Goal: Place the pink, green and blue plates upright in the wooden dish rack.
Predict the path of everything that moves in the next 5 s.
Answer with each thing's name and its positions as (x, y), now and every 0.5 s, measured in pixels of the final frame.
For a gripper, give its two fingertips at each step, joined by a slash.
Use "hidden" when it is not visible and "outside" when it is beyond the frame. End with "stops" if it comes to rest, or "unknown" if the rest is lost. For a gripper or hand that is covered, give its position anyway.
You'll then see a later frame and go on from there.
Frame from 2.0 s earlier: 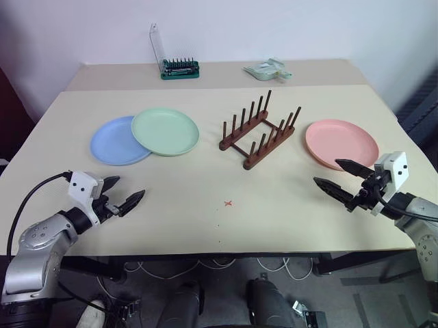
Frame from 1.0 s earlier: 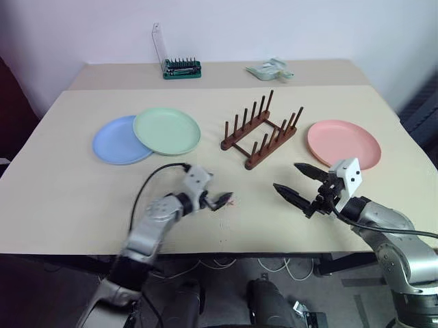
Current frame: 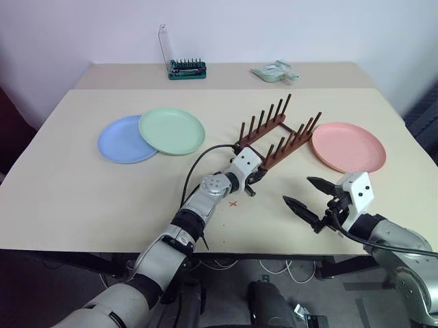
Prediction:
wooden dish rack: (277, 135) (248, 156) (272, 163) (269, 162) (269, 162) (266, 151) (264, 147) stops
pink plate: (348, 148) (348, 149) (348, 149) (348, 149) (348, 149) (348, 149) (348, 149) (346, 148) (352, 146) (355, 127) (314, 76)
left gripper: (260, 166)/(266, 170) (218, 180)/(222, 189) (235, 183)/(238, 194) (226, 181)/(231, 196) (241, 192)/(243, 197) (237, 177)/(239, 179) (234, 174)/(236, 176) (237, 187)/(239, 189) (239, 188)/(241, 191) (238, 184)/(239, 187) (236, 178)/(237, 181)
right gripper: (283, 196)/(307, 178) (293, 200)/(318, 182) (293, 213)/(316, 194) (300, 209)/(317, 196) (301, 189)/(307, 186) (301, 175)/(304, 173) (300, 175)/(304, 173) (325, 176)/(337, 171) (334, 170)/(340, 166) (337, 150)/(341, 147) (314, 91)/(318, 89)

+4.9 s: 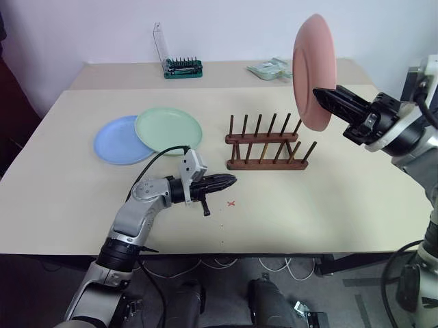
pink plate: (314, 72) (313, 92) (310, 108) (307, 122) stops
green plate: (166, 131) (166, 131) (166, 131) (166, 131) (166, 131) (167, 130) (180, 120) (205, 89) (231, 58) (234, 53) (239, 45)
left gripper: (236, 177)/(237, 180) (237, 183)/(237, 186) (236, 183)/(237, 185) (232, 178)/(233, 182) (141, 121)/(149, 116) (137, 127)/(144, 124) (145, 115)/(147, 113) (162, 82)/(164, 79) (180, 49)/(182, 46) (168, 79)/(180, 79) (153, 114)/(176, 119)
right gripper: (313, 90)/(317, 88) (317, 94)/(320, 93) (322, 91)/(333, 91) (339, 82)/(363, 79) (266, 140)/(283, 101) (248, 155)/(265, 117) (238, 155)/(251, 118) (225, 144)/(232, 107) (211, 133)/(214, 96) (216, 111)/(222, 91) (222, 87)/(234, 76)

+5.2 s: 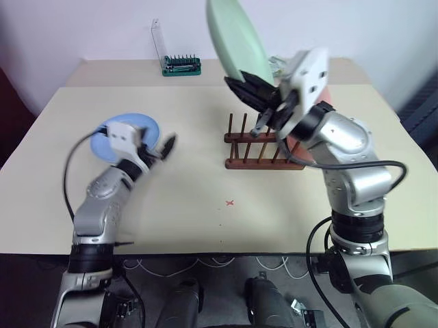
green plate: (241, 42) (261, 74) (272, 103) (271, 115) (273, 121) stops
blue plate: (124, 140) (124, 140) (124, 140) (124, 140) (124, 140) (124, 140) (123, 140) (126, 132) (154, 100) (207, 68) (205, 77)
left gripper: (146, 128)/(175, 135) (196, 158)/(217, 177) (215, 173)/(233, 197) (215, 172)/(233, 195) (215, 170)/(233, 194) (188, 157)/(206, 174) (86, 135)/(101, 128) (96, 140)/(103, 138) (112, 96)/(114, 94) (157, 61)/(159, 58) (145, 65)/(157, 60)
right gripper: (224, 77)/(240, 70) (257, 78)/(268, 76) (271, 85)/(276, 85) (269, 81)/(276, 81) (267, 76)/(280, 75) (256, 86)/(279, 80) (216, 127)/(232, 89) (211, 135)/(225, 97) (211, 140)/(221, 104) (207, 139)/(207, 106) (207, 130)/(204, 121)

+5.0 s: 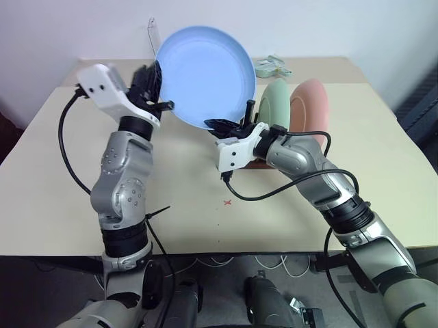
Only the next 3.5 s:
blue plate: (205, 77) (215, 74) (226, 75) (230, 93) (234, 110) (237, 120) stops
left gripper: (145, 65)/(157, 60) (145, 108)/(167, 107) (177, 155)/(199, 169) (177, 157)/(199, 172) (178, 159)/(200, 174) (172, 160)/(194, 175) (143, 153)/(167, 166) (138, 169)/(160, 182)
right gripper: (207, 130)/(204, 121) (211, 104)/(215, 99) (217, 81)/(227, 79) (219, 88)/(235, 88) (222, 96)/(243, 97) (229, 99)/(255, 92) (260, 83)/(291, 51) (351, 165)/(378, 149)

